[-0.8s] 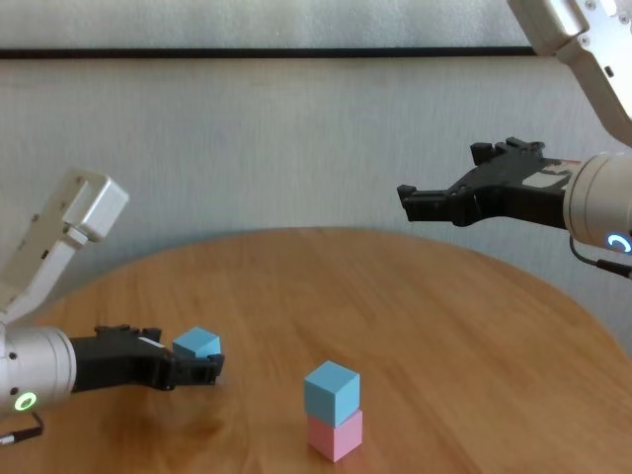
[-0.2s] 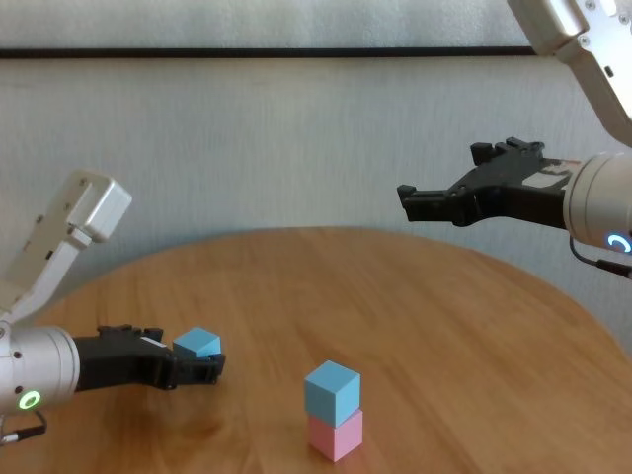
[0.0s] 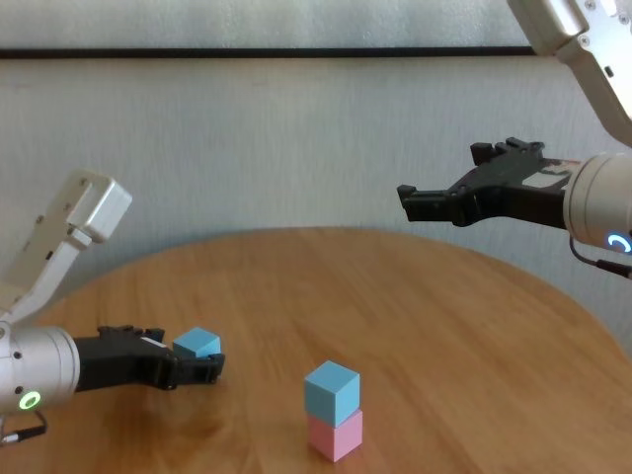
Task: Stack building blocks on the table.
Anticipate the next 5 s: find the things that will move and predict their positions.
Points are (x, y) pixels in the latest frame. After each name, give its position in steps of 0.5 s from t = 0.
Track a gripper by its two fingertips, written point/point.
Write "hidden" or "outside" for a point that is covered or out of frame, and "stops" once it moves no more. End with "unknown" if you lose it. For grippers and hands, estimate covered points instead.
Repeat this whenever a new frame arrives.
light blue cube: (197, 354) (195, 353) (201, 349) (207, 346) (228, 328) (260, 308) (299, 322) (318, 340) (329, 354) (329, 361) (328, 362)
robot's left gripper: (161, 329)/(215, 353) (168, 333)/(208, 350) (177, 332)/(203, 343) (192, 324)/(214, 335) (218, 307)/(240, 321) (253, 290)/(275, 305) (292, 305)/(314, 321) (315, 324)/(337, 341) (325, 334)/(347, 352) (324, 340)/(346, 358) (322, 341)/(344, 359)

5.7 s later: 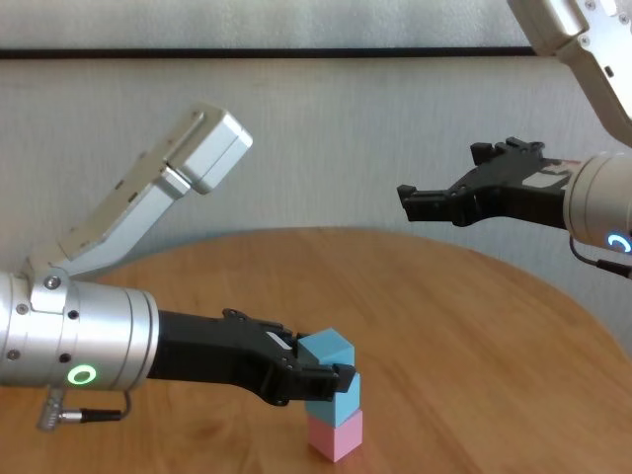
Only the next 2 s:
robot's left gripper: (318, 337)/(348, 363) (308, 331)/(354, 372) (294, 333)/(347, 380) (269, 341)/(320, 390) (204, 305)/(259, 350)

